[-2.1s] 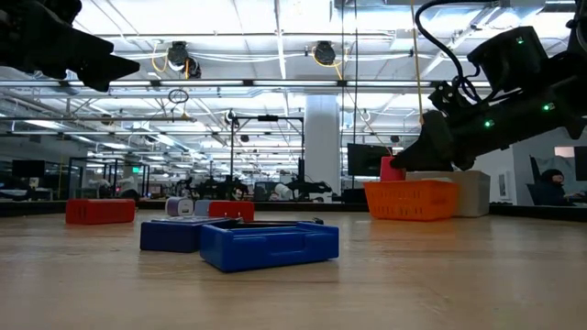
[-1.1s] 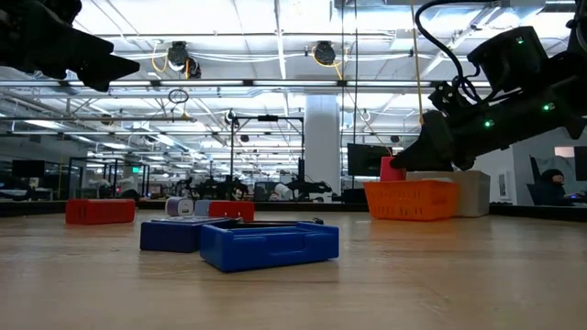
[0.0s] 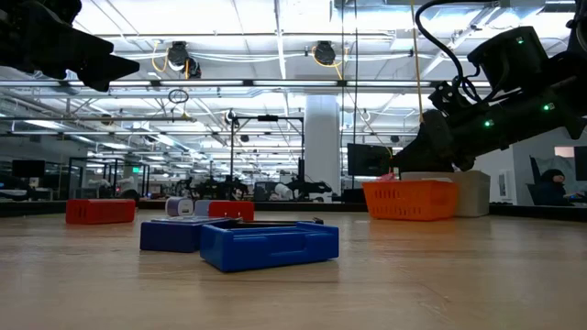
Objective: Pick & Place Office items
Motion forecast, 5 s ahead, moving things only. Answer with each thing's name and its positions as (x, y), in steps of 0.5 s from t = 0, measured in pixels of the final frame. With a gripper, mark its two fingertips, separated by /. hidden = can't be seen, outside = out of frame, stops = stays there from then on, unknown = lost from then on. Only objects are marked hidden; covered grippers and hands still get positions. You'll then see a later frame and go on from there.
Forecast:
robot's left gripper: (139, 67)/(114, 50) (139, 67)/(114, 50) (139, 67)/(114, 50) (139, 64)/(115, 45) (141, 54)/(117, 33) (155, 49)/(131, 22) (167, 85)/(157, 48) (170, 105)/(166, 68) (115, 164)/(133, 156) (86, 201)/(107, 206) (79, 215)/(100, 222)
robot's right gripper: (388, 175)/(399, 179) (388, 175)/(399, 179) (388, 176)/(399, 180) (388, 176)/(399, 179) (385, 131)/(390, 139) (431, 48)/(417, 67) (450, 46)/(432, 63) (449, 45)/(432, 62) (446, 53)/(429, 69) (443, 60)/(427, 77) (445, 64)/(427, 81)

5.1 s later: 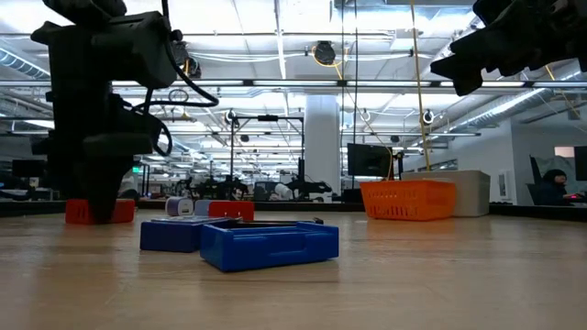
red plastic case: (100, 212) (100, 212) (100, 212) (100, 212) (100, 212) (100, 212) (100, 212) (148, 166) (197, 121) (240, 80) (261, 56)
robot's left gripper: (84, 217)/(105, 224) (74, 219)/(95, 226) (64, 222)/(84, 228) (62, 222)/(82, 229) (74, 220)/(96, 227) (83, 219)/(105, 226) (87, 219)/(108, 225) (107, 216)/(123, 221) (177, 180)/(188, 171) (239, 93)/(238, 56) (256, 24)/outside
robot's right gripper: (447, 62)/(429, 79) (453, 51)/(432, 70) (452, 50)/(431, 69) (452, 49)/(431, 69) (452, 49)/(431, 69) (452, 49)/(431, 69) (452, 49)/(431, 69) (452, 49)/(431, 70) (451, 54)/(430, 74) (438, 48)/(416, 68) (438, 37)/(407, 50)

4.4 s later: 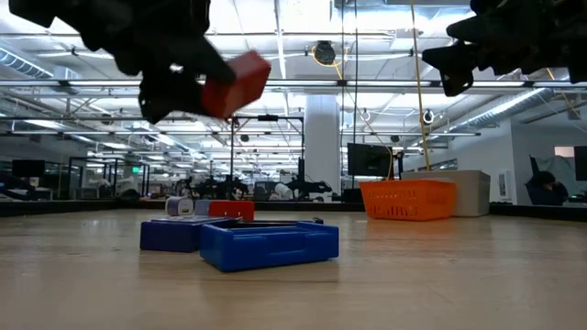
red plastic case: (236, 84) (257, 60) (278, 36) (300, 22) (324, 21) (337, 22) (341, 16) (352, 7) (394, 11) (434, 15) (440, 13)
robot's left gripper: (231, 110)/(234, 79) (256, 28)/outside (270, 23)/outside (318, 38)/outside (326, 51)/outside (330, 59)/outside (330, 51)/outside (327, 60)/outside (332, 68)/outside (274, 59)/(250, 0) (198, 114)/(174, 79)
robot's right gripper: (441, 48)/(419, 69) (435, 49)/(407, 61) (397, 30)/(365, 43) (358, 33)/(326, 43) (382, 10)/(333, 22) (349, 34)/(317, 38) (342, 46)/(322, 46) (347, 41)/(331, 44) (403, 33)/(384, 44) (439, 32)/(421, 43) (449, 31)/(430, 42)

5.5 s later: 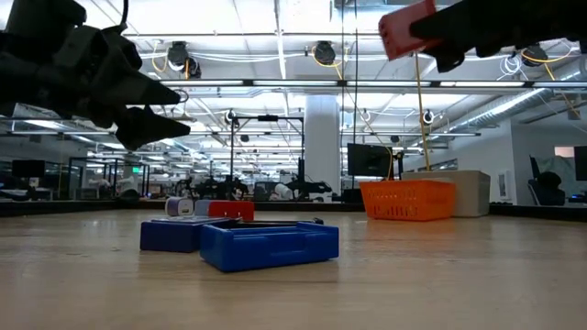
red plastic case: (414, 29) (409, 77) (404, 125) (405, 159) (414, 174) (420, 182) (428, 190) hidden hidden hidden hidden
robot's left gripper: (191, 128)/(180, 98) (194, 117)/(183, 84) (195, 116)/(184, 88) (198, 118)/(193, 101) (198, 121)/(194, 101) stops
robot's right gripper: (406, 48)/(399, 56) (386, 103)/(388, 106) (397, 143)/(402, 144) (407, 174)/(412, 173) (414, 193)/(419, 192) (416, 194)/(420, 193) (426, 202)/(430, 200) (424, 202)/(430, 200) (412, 181)/(418, 180) (389, 147)/(395, 151) (370, 89)/(363, 100)

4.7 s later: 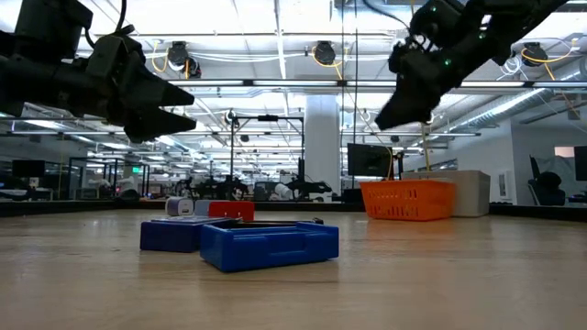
small purple and white stamp: (180, 206) (180, 206) (180, 206) (180, 206) (186, 206) (196, 207) stops
robot's left gripper: (198, 123)/(195, 99) (194, 133)/(198, 102) (185, 162)/(202, 137) (178, 170)/(205, 159) (174, 200)/(205, 192) (193, 195)/(214, 189) (202, 187)/(205, 197) (201, 193)/(201, 202) (204, 194)/(206, 201) (212, 208)/(211, 220) (203, 218)/(203, 224)
robot's right gripper: (375, 130)/(377, 135) (374, 77)/(364, 88) stops

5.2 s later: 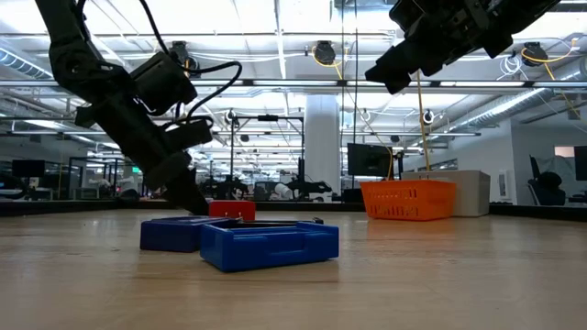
small purple and white stamp: (199, 207) (199, 207) (199, 207) (198, 206) (219, 167) (245, 119) (271, 71) (290, 71) (291, 69) (292, 65) (296, 80)
robot's left gripper: (199, 222)/(200, 226) (194, 226)/(196, 229) (187, 232)/(188, 234) (187, 230)/(188, 231) (220, 152)/(224, 143) (246, 103)/(247, 87) (283, 78)/(282, 57) (301, 78)/(302, 57) (302, 75)/(303, 52) (291, 53)/(284, 18) (267, 57)/(258, 28)
robot's right gripper: (374, 77)/(364, 87) (374, 77)/(364, 88) (377, 84)/(367, 95) (373, 78)/(363, 88) (357, 84)/(346, 92) (301, 112)/(297, 105) (287, 96)/(284, 77) (288, 88)/(284, 69) (287, 86)/(285, 75) (286, 87)/(286, 80) (309, 85)/(308, 84)

